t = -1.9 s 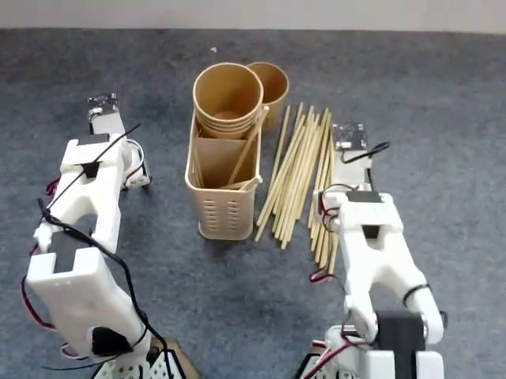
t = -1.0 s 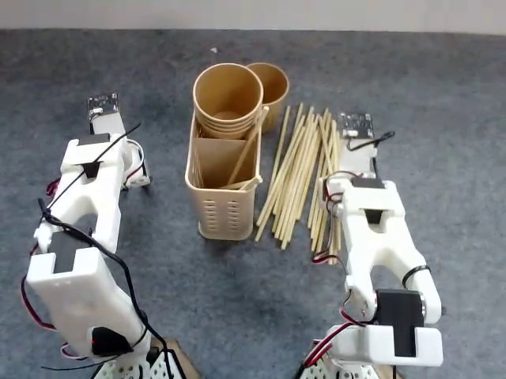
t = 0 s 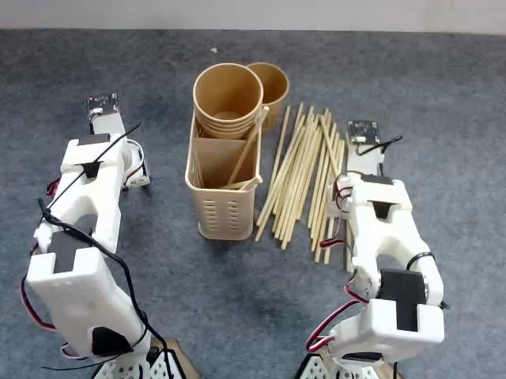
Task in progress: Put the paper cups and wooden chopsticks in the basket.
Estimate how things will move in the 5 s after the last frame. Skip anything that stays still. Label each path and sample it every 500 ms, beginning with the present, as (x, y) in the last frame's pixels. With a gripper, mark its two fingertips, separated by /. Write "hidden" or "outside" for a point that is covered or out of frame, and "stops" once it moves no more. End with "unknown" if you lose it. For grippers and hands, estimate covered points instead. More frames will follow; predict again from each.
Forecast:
wooden chopstick: (349, 206) (349, 206) (346, 206) (342, 199) (341, 149) (333, 52) (255, 81) (227, 114) (236, 162) stops
right gripper: (344, 204)/(358, 204) (345, 204)/(358, 204) (342, 203)/(352, 203) (339, 196)/(347, 196) (337, 149)/(347, 149) (323, 61)/(338, 60) (246, 103)/(261, 101) (228, 128)/(244, 124) (274, 127)/(296, 124) (336, 178)/(358, 178) (326, 199)/(348, 199)

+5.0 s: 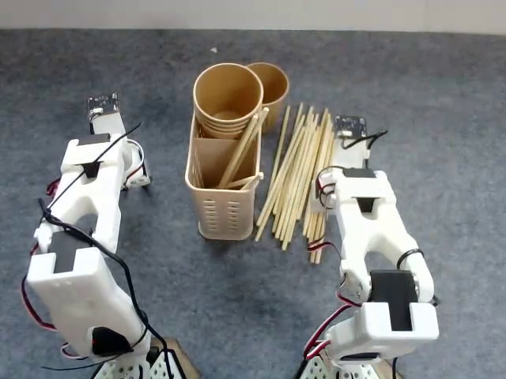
wooden chopstick: (327, 200) (327, 200) (328, 200) (329, 200) (323, 187) (288, 120) (253, 54) (228, 95) (223, 154) (221, 165) (219, 172)
wooden chopstick: (323, 198) (323, 198) (324, 198) (325, 199) (319, 186) (284, 121) (250, 55) (235, 96) (250, 157) (250, 159) (251, 161)
right gripper: (326, 199)/(348, 199) (325, 197)/(346, 197) (325, 199)/(342, 199) (324, 200)/(338, 200) (317, 188)/(328, 188) (280, 124)/(294, 124) (244, 61)/(260, 60) (222, 111)/(241, 106) (227, 127)/(262, 119) (285, 163)/(313, 161) (318, 191)/(341, 190)

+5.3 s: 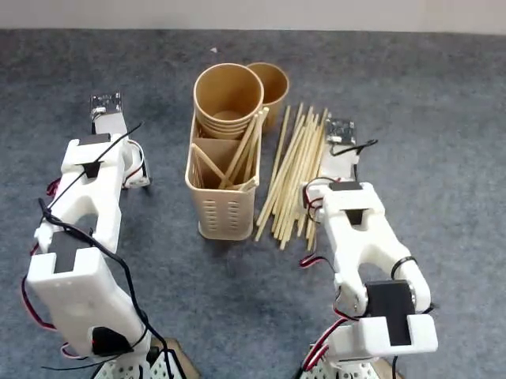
wooden chopstick: (319, 189) (321, 189) (322, 186) (291, 153) (252, 113) (235, 96) (247, 108) (252, 110) (243, 109) (230, 109) (231, 109)
wooden chopstick: (317, 178) (319, 179) (320, 176) (289, 151) (250, 121) (232, 111) (237, 148) (233, 187) stops
left gripper: (136, 182)/(126, 182) (136, 182)/(126, 182) (136, 182)/(126, 182) (136, 182)/(126, 182) (136, 182)/(126, 182) (136, 182)/(126, 182) (136, 182)/(126, 182) (136, 182)/(126, 182) (136, 182)/(126, 182) (136, 181)/(126, 181) (159, 154)/(133, 157)
right gripper: (315, 199)/(336, 197) (315, 200)/(325, 199) (319, 194)/(328, 194) (288, 171)/(298, 170) (248, 143)/(261, 140) (226, 131)/(246, 125) (259, 129)/(288, 119) (292, 95)/(325, 89) (258, 70)/(293, 68) (259, 93)/(295, 87) (309, 145)/(342, 140)

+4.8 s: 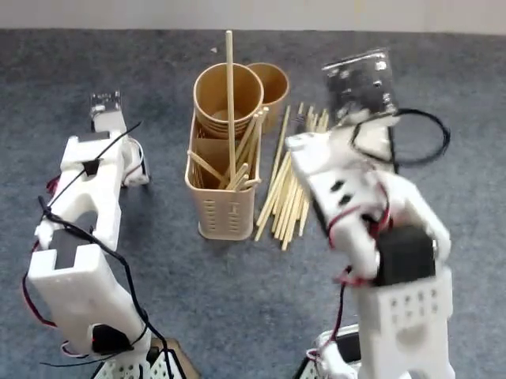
beige plastic basket: (225, 174) (225, 174) (225, 174) (221, 176) (214, 182) (208, 187) (210, 185) stops
stack of brown paper cups: (228, 104) (228, 104) (228, 104) (230, 110) (236, 126) (240, 137) (236, 134) (232, 130) stops
wooden chopstick: (236, 162) (236, 162) (236, 162) (227, 163) (206, 164) (190, 166) stops
wooden chopstick: (217, 175) (217, 175) (217, 175) (210, 179) (194, 187) (182, 194) (182, 192) stops
wooden chopstick: (251, 161) (251, 161) (251, 161) (244, 166) (228, 177) (215, 185) (213, 183) stops
wooden chopstick: (231, 109) (231, 109) (231, 109) (232, 120) (234, 147) (235, 167) (232, 159) (229, 150) stops
wooden chopstick: (232, 185) (232, 185) (232, 185) (228, 186) (215, 190) (206, 193) (206, 190) stops
left gripper: (136, 179)/(126, 179) (195, 117)/(144, 125) (235, 84)/(171, 99) (240, 78)/(187, 93) (211, 84)/(181, 89) (193, 95)/(179, 90) (220, 125)/(198, 113) (247, 156)/(217, 137) (225, 137)/(217, 131) (223, 104)/(212, 96) (229, 130)/(214, 119)
right gripper: (300, 120)/(336, 114) (323, 182)/(350, 179) (327, 211)/(351, 209) (322, 214)/(345, 212) (322, 214)/(345, 211) (321, 214)/(344, 211) (318, 216)/(341, 213) (315, 218)/(338, 215) stops

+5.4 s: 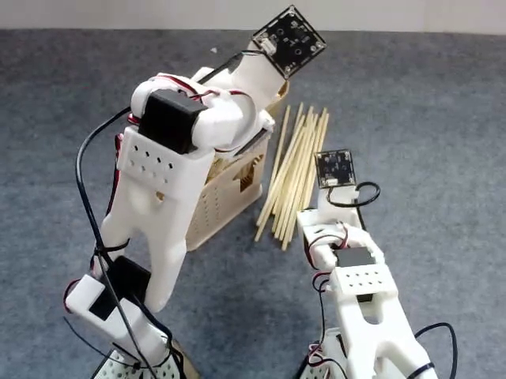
beige plastic basket: (212, 183) (221, 170) (217, 193) (217, 192) (216, 190) (216, 189) (216, 189) (216, 189) (212, 188) (197, 183) (191, 182)
stack of brown paper cups: (232, 130) (232, 125) (250, 176) (249, 169) (249, 161) (248, 158) (248, 158) (248, 158) (242, 157) (222, 142) (212, 138)
wooden chopstick: (194, 164) (198, 152) (204, 177) (204, 172) (204, 167) (204, 165) (204, 165) (204, 165) (198, 164) (178, 160) (168, 161)
wooden chopstick: (182, 189) (178, 162) (172, 174) (172, 169) (171, 164) (171, 162) (171, 162) (171, 162) (167, 164) (158, 173) (154, 178)
wooden chopstick: (212, 182) (211, 167) (203, 208) (202, 202) (201, 196) (201, 193) (201, 193) (201, 193) (196, 193) (183, 184) (176, 184)
wooden chopstick: (227, 148) (217, 136) (227, 203) (225, 192) (222, 182) (221, 178) (221, 178) (221, 178) (217, 176) (207, 160) (202, 157)
wooden chopstick: (206, 188) (206, 173) (201, 215) (201, 210) (201, 205) (201, 203) (201, 203) (201, 203) (195, 202) (184, 194) (179, 194)
left gripper: (234, 150)/(215, 137) (217, 120)/(210, 114) (212, 120)/(204, 114) (168, 141)/(157, 137) (124, 161)/(110, 159) (122, 159)/(88, 158) (140, 157)/(98, 156) (153, 166)/(118, 163) (158, 177)/(140, 175) (143, 176)/(134, 179) (138, 175)/(130, 180)
right gripper: (312, 218)/(334, 215) (312, 218)/(334, 215) (312, 218)/(334, 215) (312, 221)/(334, 217) (312, 223)/(334, 219) (311, 224)/(334, 220) (311, 224)/(334, 220) (311, 224)/(334, 220) (297, 227)/(319, 221) (281, 224)/(303, 217) (254, 193)/(277, 185)

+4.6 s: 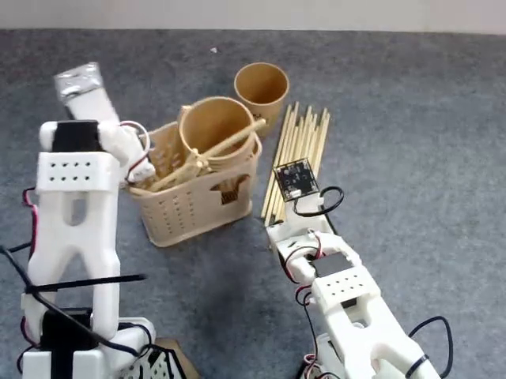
beige plastic basket: (194, 182) (190, 182) (189, 194) (189, 206) (188, 215) stops
stack of brown paper cups: (218, 138) (210, 138) (214, 162) (218, 185) (221, 204) stops
wooden chopstick: (174, 159) (166, 162) (174, 175) (182, 187) (188, 197) stops
wooden chopstick: (156, 175) (153, 178) (159, 178) (165, 177) (170, 177) stops
wooden chopstick: (180, 182) (176, 185) (173, 197) (171, 209) (169, 219) stops
wooden chopstick: (206, 156) (201, 158) (194, 177) (187, 197) (182, 212) stops
wooden chopstick: (182, 192) (179, 194) (174, 206) (169, 217) (164, 226) stops
left gripper: (139, 175)/(131, 179) (138, 175)/(130, 180) (142, 181)/(133, 183) (145, 187)/(136, 185) (143, 190)/(132, 186) (114, 182)/(99, 182) (85, 175)/(66, 178) (106, 186)/(87, 189) (103, 189)/(87, 192) (77, 187)/(64, 191) (77, 182)/(66, 186)
right gripper: (278, 223)/(300, 216) (248, 185)/(271, 177) (269, 172)/(291, 167) (289, 160)/(311, 157) (308, 155)/(330, 153) (323, 178)/(344, 178) (338, 202)/(359, 202) (341, 207)/(361, 207) (337, 212)/(358, 211) (315, 222)/(334, 219) (277, 227)/(299, 219)

